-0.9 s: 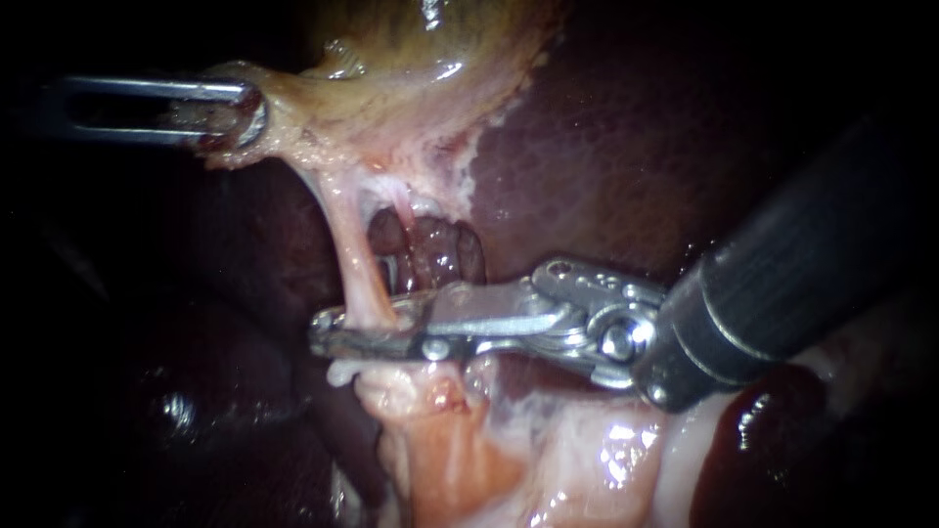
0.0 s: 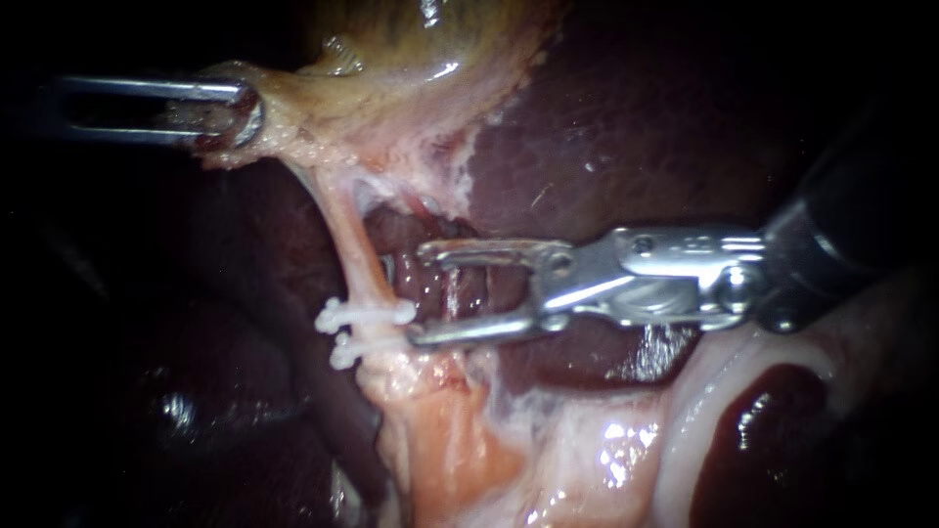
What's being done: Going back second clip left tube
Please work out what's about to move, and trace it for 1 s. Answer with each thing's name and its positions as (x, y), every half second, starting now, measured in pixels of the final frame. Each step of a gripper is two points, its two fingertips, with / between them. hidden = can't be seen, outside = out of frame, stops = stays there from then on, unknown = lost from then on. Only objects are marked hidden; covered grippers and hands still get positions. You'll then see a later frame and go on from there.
white surgical clip: (364, 314) (362, 314) (383, 324)
gallbladder with attached tubes: (393, 120) (393, 120) (425, 128)
left gripper: (260, 103)/(255, 125) (264, 98)/(260, 120) (312, 111)/(305, 133)
right gripper: (421, 252)/(411, 336) (580, 242)/(578, 337) (580, 243)/(577, 337)

